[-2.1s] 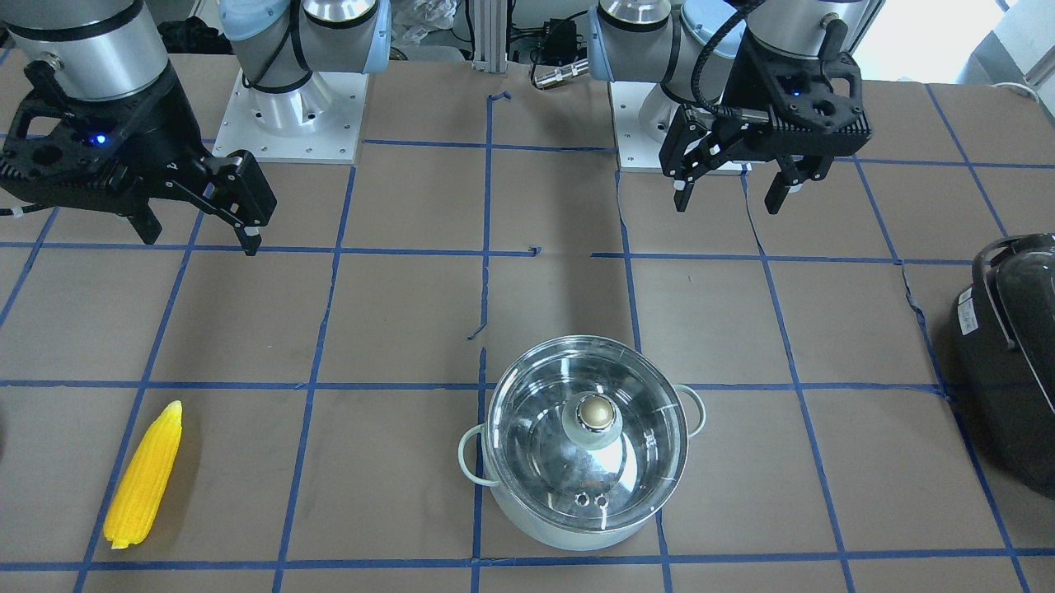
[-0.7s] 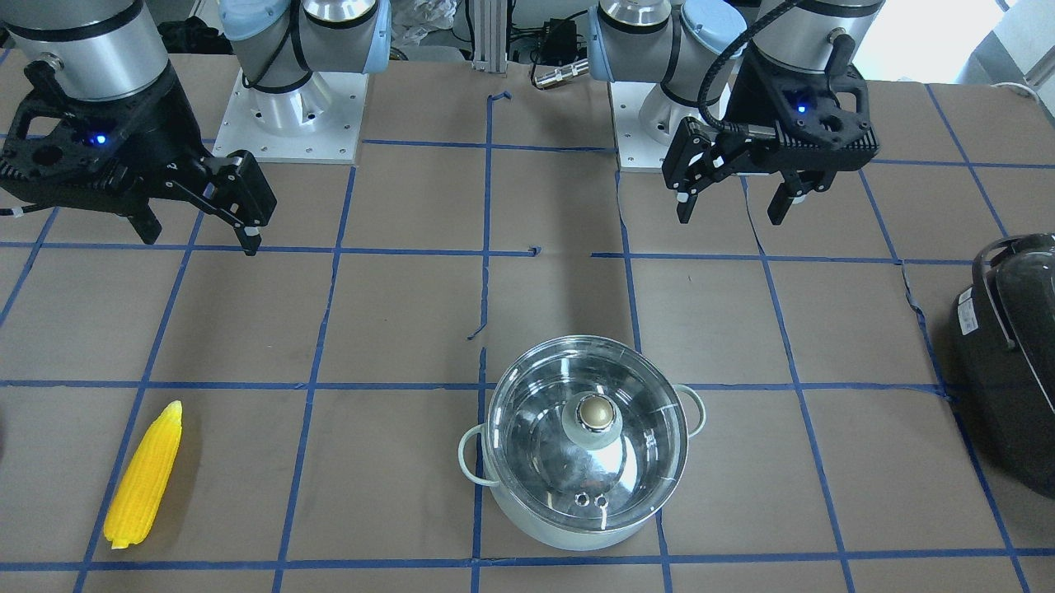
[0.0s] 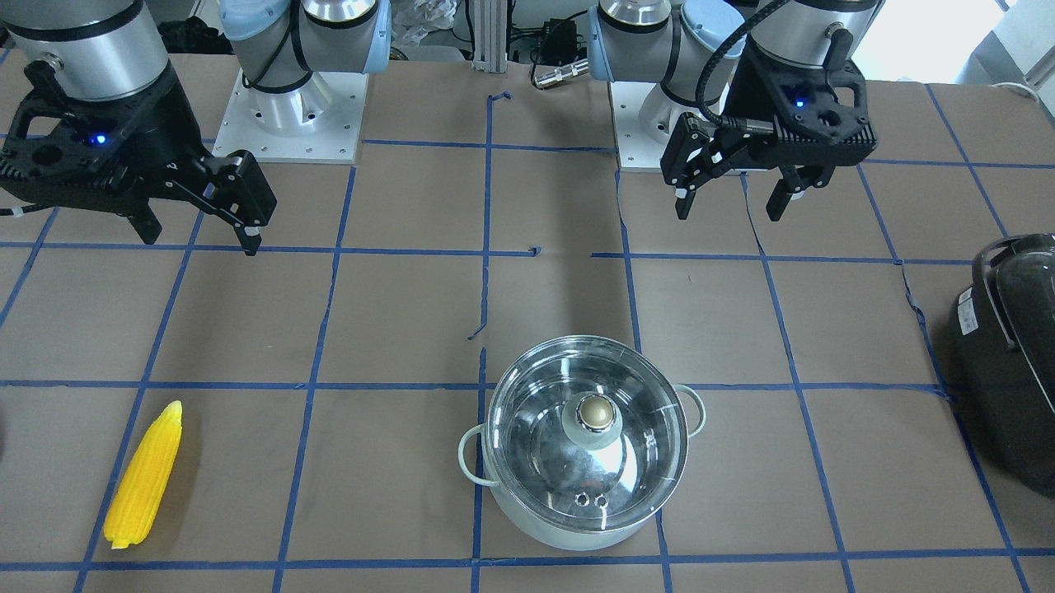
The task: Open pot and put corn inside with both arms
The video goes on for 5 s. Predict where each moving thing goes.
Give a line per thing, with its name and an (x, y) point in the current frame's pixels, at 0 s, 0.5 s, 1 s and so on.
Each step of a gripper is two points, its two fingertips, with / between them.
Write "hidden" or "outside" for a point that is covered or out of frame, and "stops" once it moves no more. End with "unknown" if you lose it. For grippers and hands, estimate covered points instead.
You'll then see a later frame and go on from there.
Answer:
glass pot lid with knob: (587, 432) (587, 432) (587, 432) (587, 432) (587, 432) (587, 432) (587, 432) (587, 432) (601, 430) (665, 420) (729, 411)
robot's left gripper: (766, 218)/(683, 216) (767, 224)/(684, 222) (751, 284)/(670, 288) (671, 359)/(592, 366) (636, 414)/(559, 418) (631, 422)/(556, 424) (629, 420)/(560, 424) (623, 423)/(564, 427) (611, 424)/(573, 427) (628, 409)/(587, 413) (743, 407)/(703, 411)
robot's right gripper: (252, 248)/(159, 237) (250, 248)/(158, 237) (250, 249)/(157, 238) (247, 249)/(155, 237) (247, 250)/(154, 238) (247, 250)/(154, 239) (247, 250)/(155, 239) (249, 250)/(157, 238) (250, 249)/(157, 238) (249, 250)/(157, 239) (214, 274)/(122, 261)

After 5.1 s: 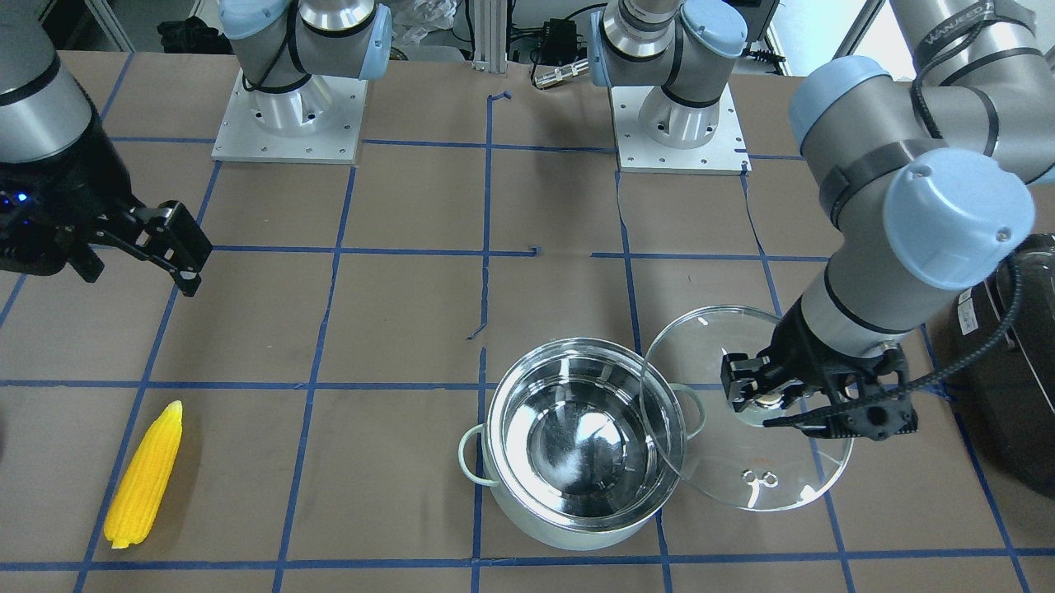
glass pot lid with knob: (747, 409) (784, 403) (819, 398) (812, 396) (806, 393) stops
yellow corn cob: (143, 474) (143, 474) (143, 474) (143, 474) (143, 474) (143, 475) (190, 473) (298, 465) (430, 452) (523, 442) (570, 438)
robot's left gripper: (773, 402)/(734, 405) (861, 381)/(826, 381) (842, 393)/(810, 394) (839, 390)/(809, 392) (833, 390)/(804, 392) (828, 387)/(800, 389) (831, 388)/(803, 390) (838, 388)/(800, 391) (850, 380)/(803, 383) (835, 329)/(777, 329) (829, 250)/(766, 253)
robot's right gripper: (192, 288)/(100, 275) (117, 374)/(33, 362) (140, 443)/(67, 433) (160, 475)/(97, 468) (169, 492)/(114, 485) (159, 494)/(127, 491) (187, 493)/(156, 493) (315, 479)/(281, 483) (469, 465)/(438, 469) (550, 452)/(521, 453) (590, 434)/(562, 435)

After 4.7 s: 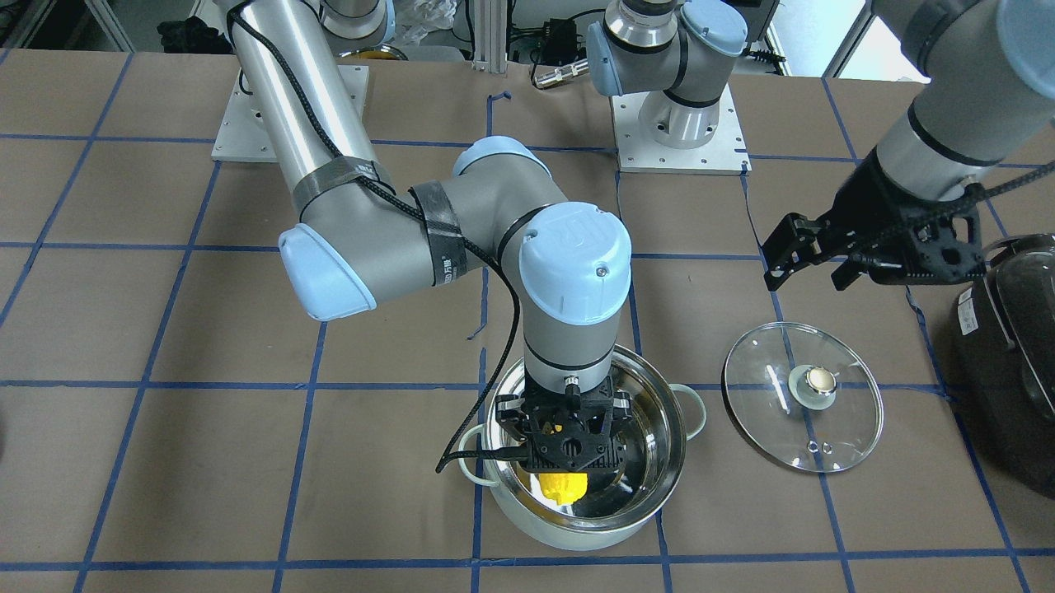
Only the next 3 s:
yellow corn cob: (564, 438) (576, 438) (587, 438) (585, 441) stops
robot's left gripper: (831, 288)/(770, 289) (815, 233)/(751, 237) (770, 218)/(704, 228) (772, 235)/(704, 242) stops
robot's right gripper: (571, 444)/(542, 444) (599, 431)/(571, 432) (604, 432)/(577, 434) (609, 439)/(571, 442) (608, 412)/(533, 420) (472, 375)/(387, 374) (347, 255)/(262, 247)

